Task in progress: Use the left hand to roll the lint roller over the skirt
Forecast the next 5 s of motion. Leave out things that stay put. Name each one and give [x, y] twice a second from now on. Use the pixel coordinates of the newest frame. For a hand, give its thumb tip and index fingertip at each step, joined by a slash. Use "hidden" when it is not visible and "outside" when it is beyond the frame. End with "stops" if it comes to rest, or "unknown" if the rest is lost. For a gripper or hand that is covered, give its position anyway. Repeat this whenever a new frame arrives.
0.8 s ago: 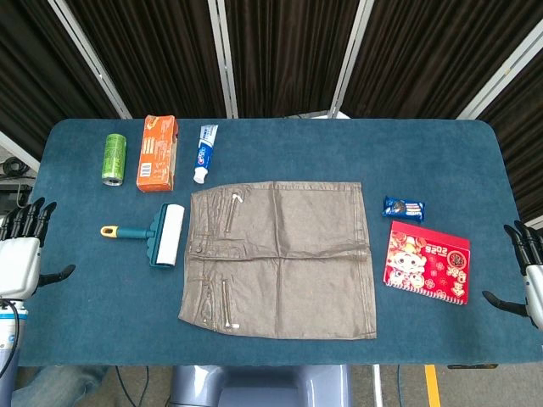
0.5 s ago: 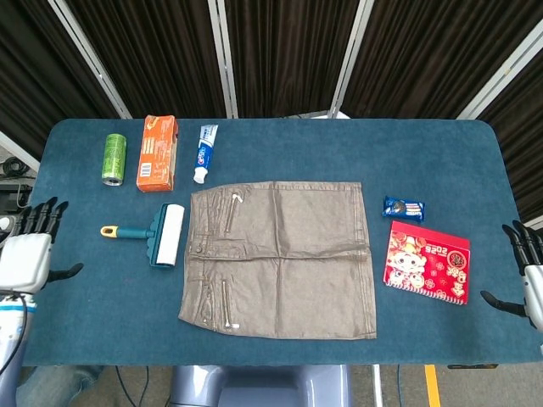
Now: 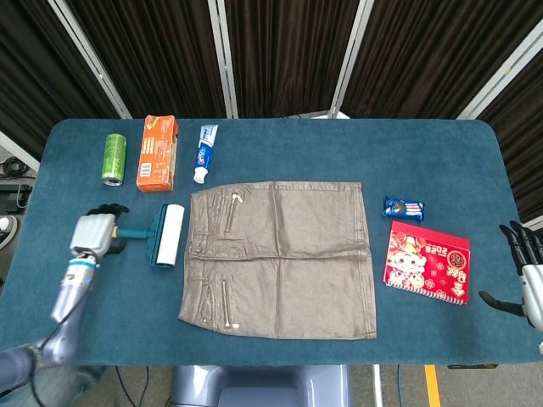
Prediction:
teal lint roller: [153, 234] [153, 234] [153, 234] [154, 234] [156, 231] [167, 222] [193, 220] [219, 228] [258, 249] [261, 252] [246, 245]
left robot hand: [125, 243]/[129, 209] [139, 241]/[143, 216] [145, 241]/[148, 221] [143, 242]/[146, 222] [146, 236]/[150, 221] [158, 228]/[163, 211] [189, 226]/[196, 207] [220, 233]/[225, 216] [264, 249]/[264, 231] [268, 250]/[266, 232] [252, 243]/[249, 225]
right robot hand: [478, 293]/[500, 225] [482, 291]/[505, 224] [484, 291]/[507, 224] [482, 291]/[505, 224] [482, 291]/[504, 224] [483, 291]/[507, 223] [487, 289]/[514, 222] [492, 288]/[521, 221] [495, 289]/[525, 222] stops

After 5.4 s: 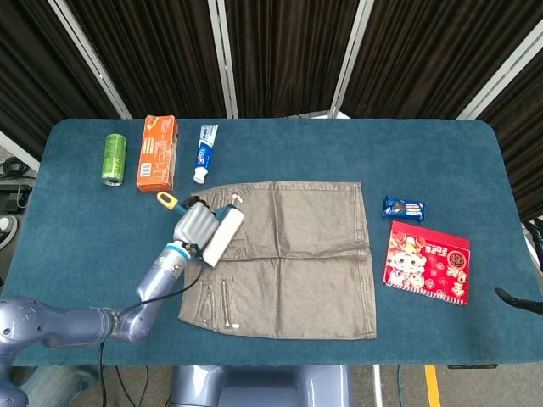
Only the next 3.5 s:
teal lint roller: [209, 226] [203, 223] [243, 241] [256, 247] [216, 227] [181, 220] [161, 223] [151, 230]
left robot hand: [214, 226]/[209, 208] [208, 223]/[204, 205] [248, 240]/[245, 221] [264, 246]/[260, 227] [222, 227]/[217, 209] [186, 221]/[182, 203] [163, 222]/[161, 205] [152, 224]/[151, 209]

